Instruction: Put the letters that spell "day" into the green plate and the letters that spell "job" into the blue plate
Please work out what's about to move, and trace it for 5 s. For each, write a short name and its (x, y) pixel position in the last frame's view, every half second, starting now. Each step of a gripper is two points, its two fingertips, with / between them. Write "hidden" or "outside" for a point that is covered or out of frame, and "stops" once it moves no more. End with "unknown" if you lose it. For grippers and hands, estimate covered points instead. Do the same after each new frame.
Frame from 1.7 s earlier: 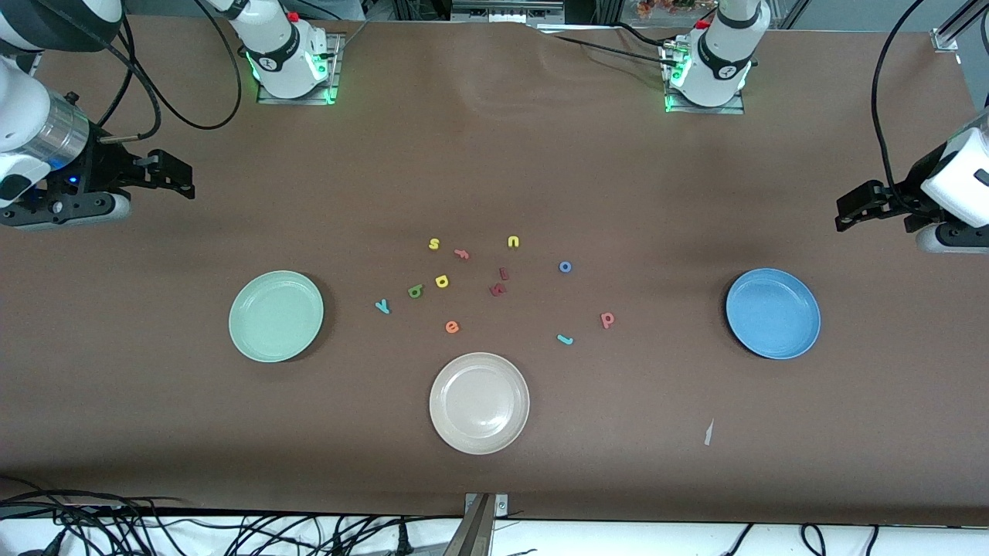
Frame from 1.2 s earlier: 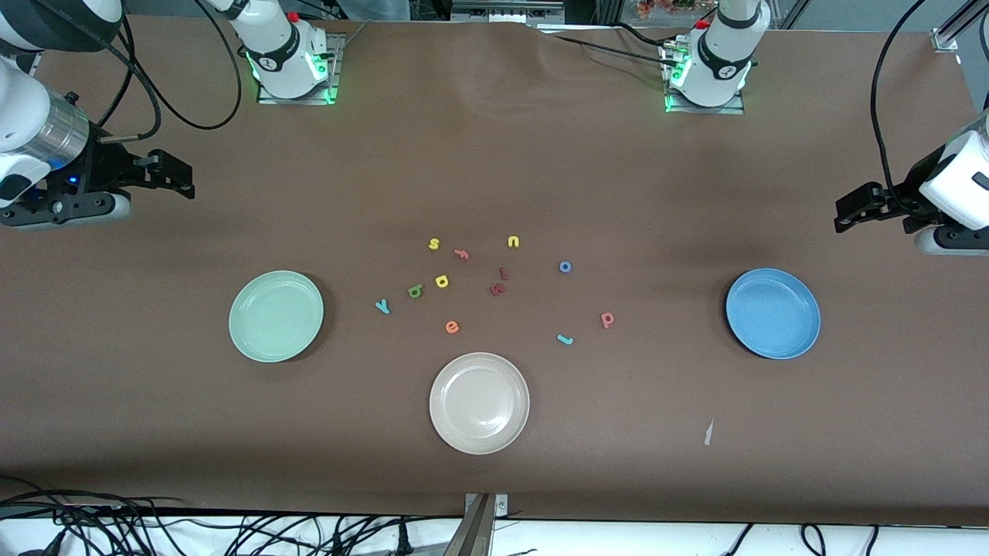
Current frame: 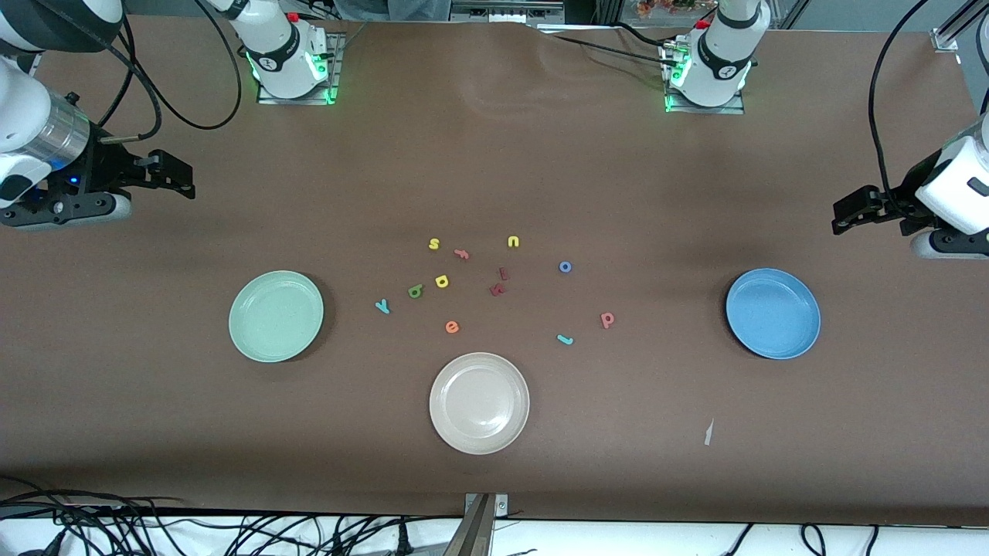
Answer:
robot's left gripper: (836, 228)/(899, 229) (829, 229)/(891, 231) (827, 229)/(889, 231) (819, 229)/(882, 232) (805, 231)/(866, 236) (796, 231)/(857, 236) (788, 232)/(848, 238) (785, 237)/(843, 243) (765, 246)/(820, 253) (703, 273)/(749, 281) (626, 300)/(669, 310)
robot's right gripper: (132, 201)/(190, 194) (133, 201)/(191, 194) (143, 208)/(201, 199) (220, 243)/(274, 234) (286, 273)/(338, 267) (364, 291)/(411, 290) (377, 302)/(419, 300) (392, 298)/(432, 297) (395, 292)/(433, 291) stops

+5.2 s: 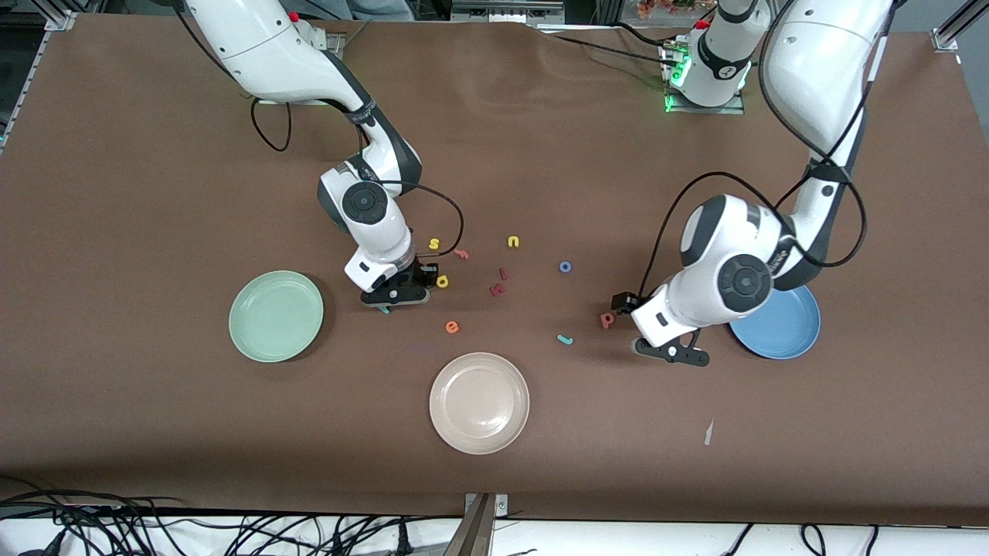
red letter b: (607, 320) hidden hidden hidden hidden hidden hidden hidden hidden (742, 317) hidden
robot's left gripper: (620, 310)/(662, 319) (597, 308)/(640, 310) (597, 317)/(635, 314) (584, 317)/(618, 313) (586, 317)/(617, 313) (594, 318)/(608, 316) (606, 322)/(618, 321) (702, 334)/(715, 335) (760, 317)/(773, 320) (749, 305)/(783, 313) (661, 285)/(705, 286)
robot's right gripper: (402, 292)/(424, 290) (408, 292)/(421, 291) (398, 297)/(411, 296) (330, 309)/(344, 306) (279, 307)/(296, 303) (301, 308)/(326, 302) (361, 305)/(385, 302) (375, 309)/(398, 305) stops

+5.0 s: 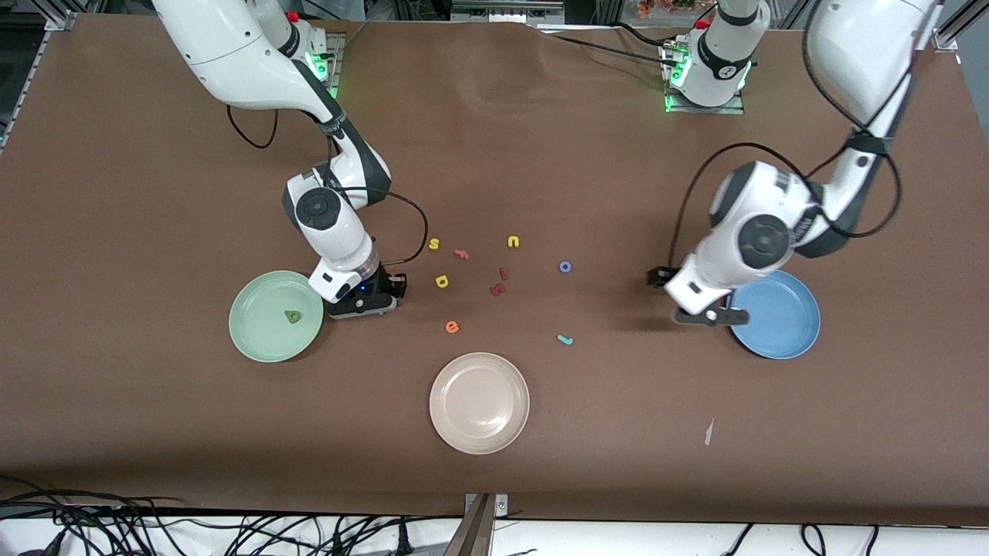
blue letter o: (564, 266) hidden hidden hidden hidden hidden hidden hidden hidden (757, 321) hidden
robot's left gripper: (660, 284)/(704, 286) (567, 254)/(608, 248) (556, 264)/(594, 255) (548, 264)/(583, 257) (551, 267)/(579, 261) (551, 266)/(569, 262) (553, 266)/(564, 264) (633, 297)/(646, 297) (730, 317)/(743, 320) (764, 310)/(783, 316) (723, 309)/(764, 315)
robot's right gripper: (377, 306)/(394, 304) (381, 306)/(391, 304) (364, 309)/(375, 307) (297, 311)/(308, 308) (291, 308)/(308, 303) (346, 298)/(366, 296) (400, 289)/(420, 289) (427, 282)/(447, 281) (431, 281)/(451, 279) (435, 281)/(455, 278) (439, 282)/(452, 280)

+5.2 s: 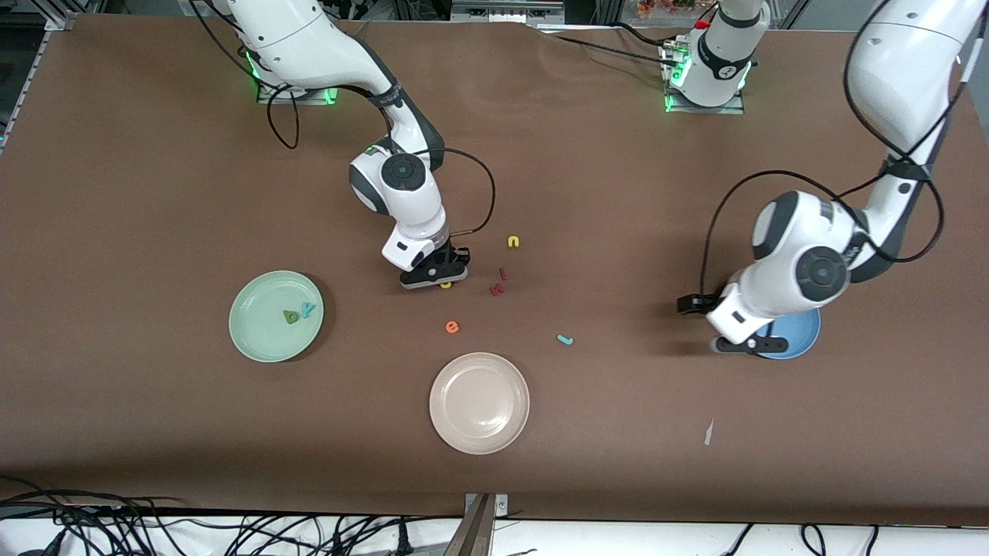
yellow letter a: (445, 283) hidden hidden (264, 321) stops
robot's left gripper: (684, 310)/(726, 310) (628, 324)/(667, 307) (603, 345)/(631, 314) (575, 345)/(603, 314) (568, 346)/(593, 317) (560, 353)/(583, 326) (554, 350)/(575, 327) (559, 343)/(566, 335) (562, 342)/(566, 338) (586, 343)/(591, 340) (646, 336)/(653, 335)
robot's right gripper: (439, 283)/(451, 281) (406, 301)/(418, 298) (320, 317)/(332, 313) (241, 314)/(262, 306) (229, 312)/(273, 299) (189, 290)/(241, 283) (147, 243)/(206, 236) (132, 230)/(193, 223) (119, 230)/(180, 224) (102, 230)/(165, 226) (81, 229)/(144, 227)

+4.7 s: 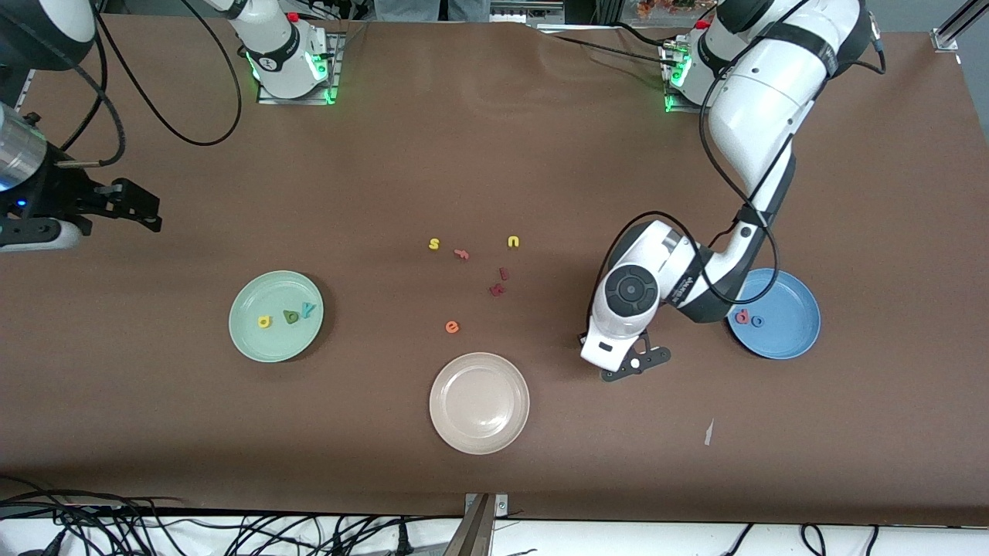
robot's left gripper: (606, 339)/(612, 337) (677, 333)/(683, 333) (733, 305)/(739, 306) (755, 306)/(761, 307) (756, 303)/(762, 304) (757, 309)/(764, 310) (762, 312)/(795, 317) (752, 304)/(803, 312) (746, 275)/(802, 279) (789, 227)/(847, 226) (796, 224)/(855, 219)
robot's right gripper: (92, 230)/(155, 226) (82, 229)/(144, 227) (86, 227)/(149, 225) (89, 226)/(151, 224) (84, 226)/(146, 224) (72, 225)/(134, 225) (68, 222)/(130, 222) (61, 214)/(124, 215) (46, 212)/(109, 216) (77, 218)/(141, 215) (75, 219)/(139, 214)

